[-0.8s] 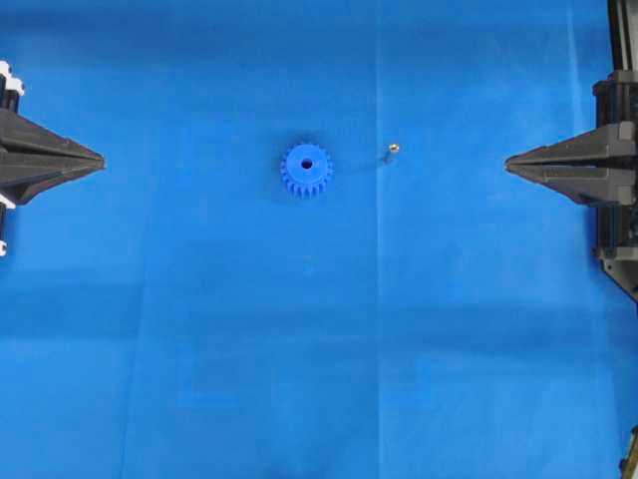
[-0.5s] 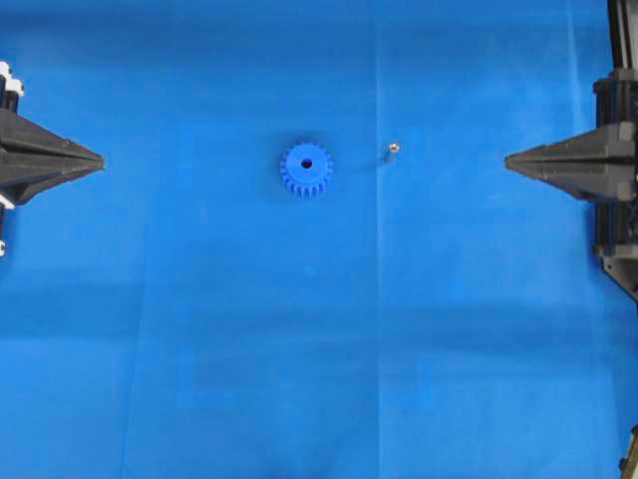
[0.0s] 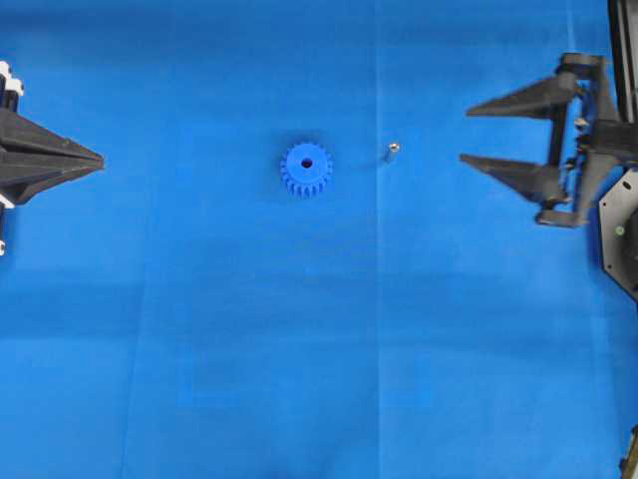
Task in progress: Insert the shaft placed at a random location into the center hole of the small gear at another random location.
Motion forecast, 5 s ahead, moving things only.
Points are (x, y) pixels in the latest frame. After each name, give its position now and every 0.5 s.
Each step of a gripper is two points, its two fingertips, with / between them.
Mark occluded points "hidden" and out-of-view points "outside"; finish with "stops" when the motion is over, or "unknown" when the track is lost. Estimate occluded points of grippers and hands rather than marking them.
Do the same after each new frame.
small metal shaft: (392, 153) (392, 153) (392, 153) (393, 149) (392, 144) (391, 138) (375, 135) (319, 140) (305, 147) (305, 153) (305, 160)
robot's left gripper: (101, 154)/(100, 161) (95, 151)/(94, 158) (95, 152)/(94, 158) (95, 152)/(94, 159) (94, 153)/(94, 159) (90, 152)/(89, 158) stops
robot's right gripper: (466, 158)/(473, 106) (405, 167)/(421, 113) (388, 161)/(409, 115) (389, 145)/(395, 132) (389, 141)/(391, 136) (393, 129)/(395, 124) (373, 130)/(375, 125) (306, 137)/(308, 132) (299, 143)/(300, 138) (297, 150)/(299, 145) (298, 157)/(300, 152)

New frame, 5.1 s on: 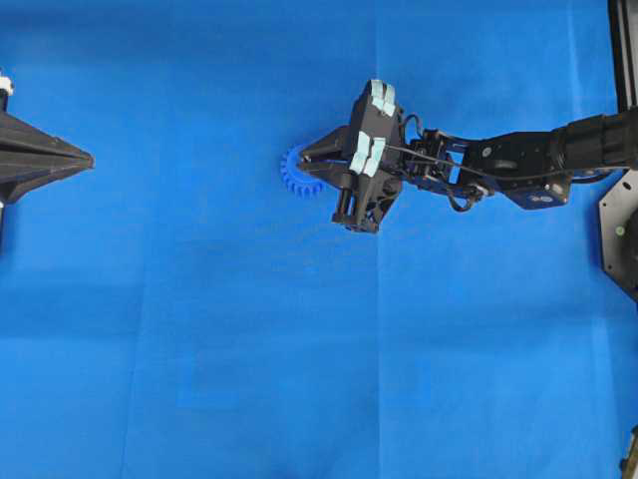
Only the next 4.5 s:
robot's right gripper: (298, 158)/(300, 153) (298, 158)/(300, 153) (289, 180)/(309, 128) (291, 169)/(310, 113) (301, 158)/(319, 98) (310, 164)/(328, 104) (352, 172)/(369, 112) stops

